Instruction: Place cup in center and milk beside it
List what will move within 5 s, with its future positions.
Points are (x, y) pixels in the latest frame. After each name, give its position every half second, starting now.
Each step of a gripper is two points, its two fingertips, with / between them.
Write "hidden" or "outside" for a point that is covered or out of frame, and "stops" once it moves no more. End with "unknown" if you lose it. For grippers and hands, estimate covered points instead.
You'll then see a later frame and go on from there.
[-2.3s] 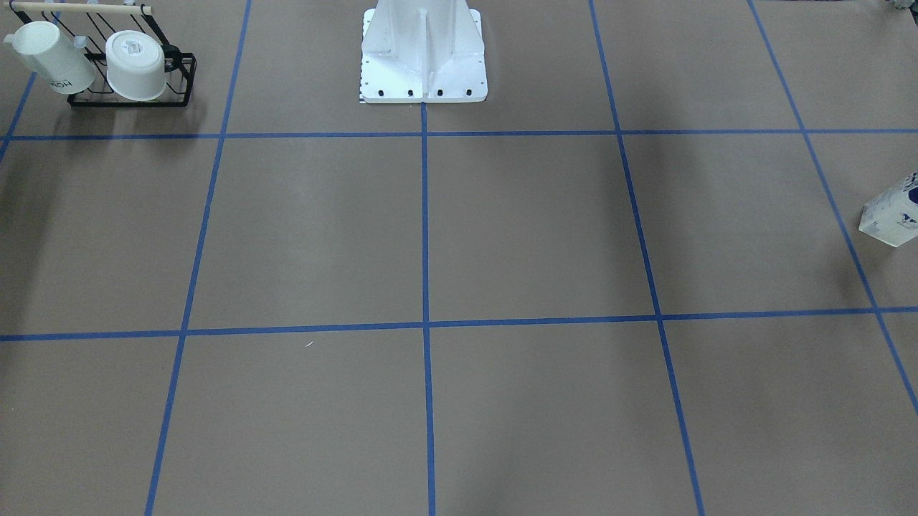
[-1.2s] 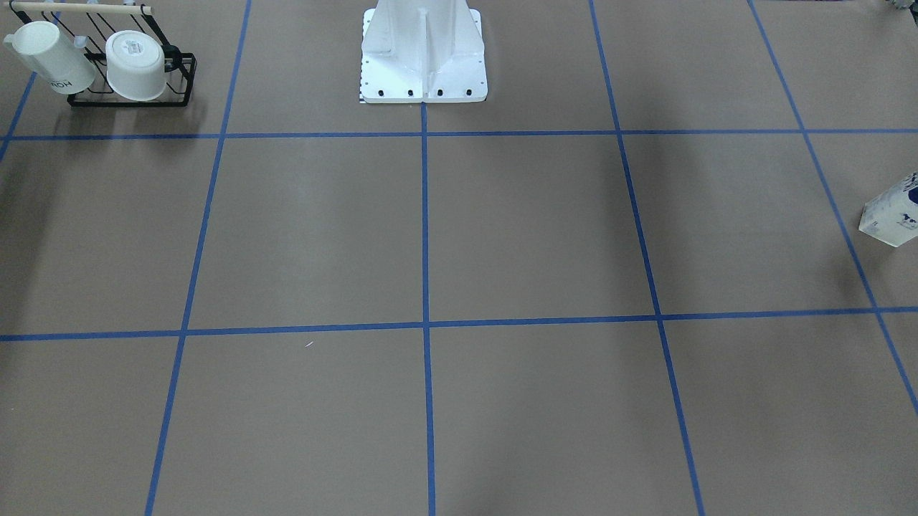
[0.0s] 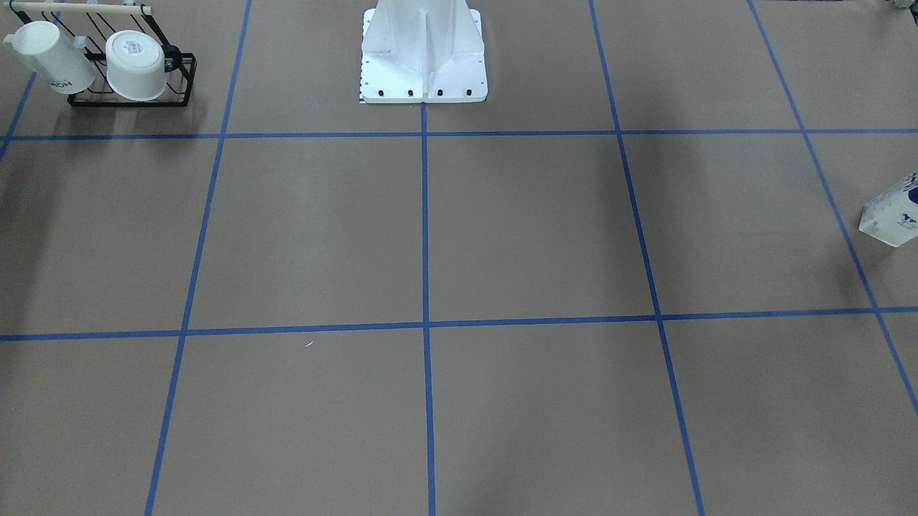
robot's right gripper: outside outside outside outside outside outside outside outside outside outside (54, 338)/(51, 339)

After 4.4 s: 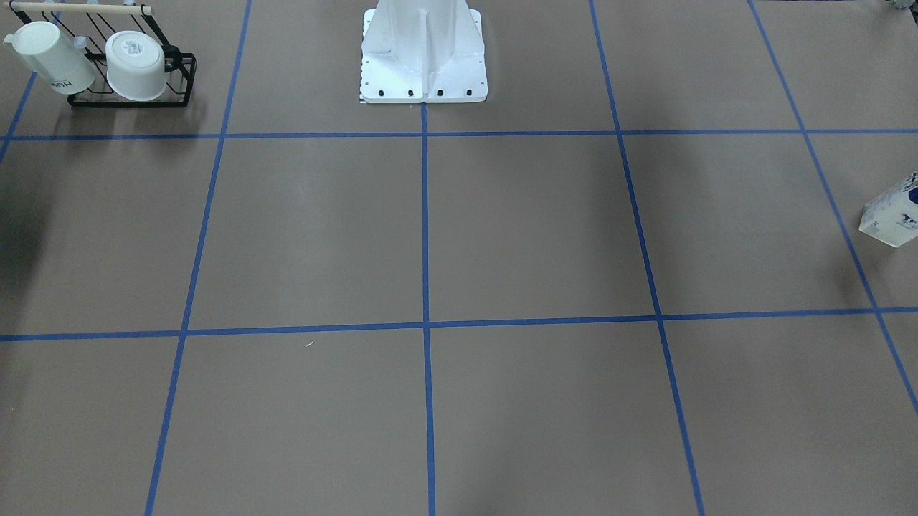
white mug with dark interior: hidden hidden (349, 304) (358, 306) (377, 309) (396, 312) (406, 314) stops
robot's right gripper: outside (5, 341)/(1, 342) (251, 311)/(248, 312) (343, 305)/(340, 305) (375, 316)/(372, 317) (383, 312)/(377, 314) (372, 307)/(318, 320) (220, 312)/(157, 323) (111, 315)/(43, 329) (88, 314)/(21, 329) (87, 312)/(20, 326)

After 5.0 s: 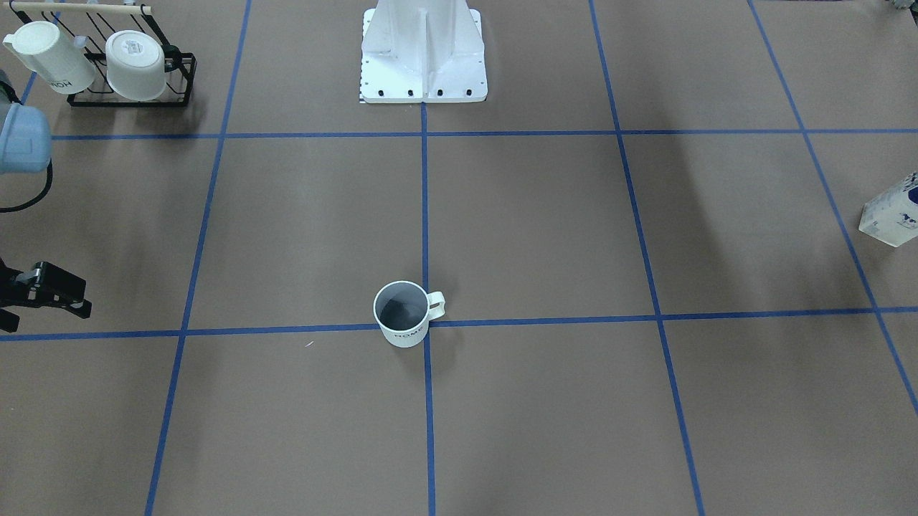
blue and white milk carton: (898, 211) (898, 211) (898, 211) (898, 211) (900, 216) (903, 223) (831, 240) (734, 260) (620, 270) (532, 275) (499, 282)
robot's left gripper: outside outside outside outside outside outside outside (821, 258)/(790, 253) (629, 248)/(599, 250) (537, 261)/(507, 267) (505, 275)/(476, 281)
robot's right gripper: (87, 312)/(20, 326) (78, 311)/(10, 325) (47, 297)/outside (38, 278)/outside (23, 263)/outside (18, 260)/outside outside outside outside stops

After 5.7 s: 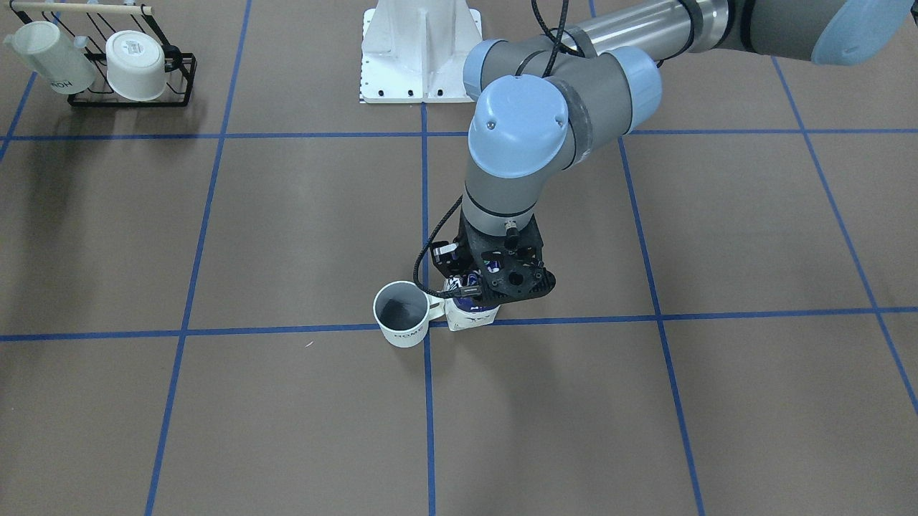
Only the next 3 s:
robot's left gripper: (491, 274)/(462, 279) (509, 270)/(450, 278) (597, 245)/(537, 252) (749, 223)/(688, 227) (912, 195)/(847, 196) outside outside

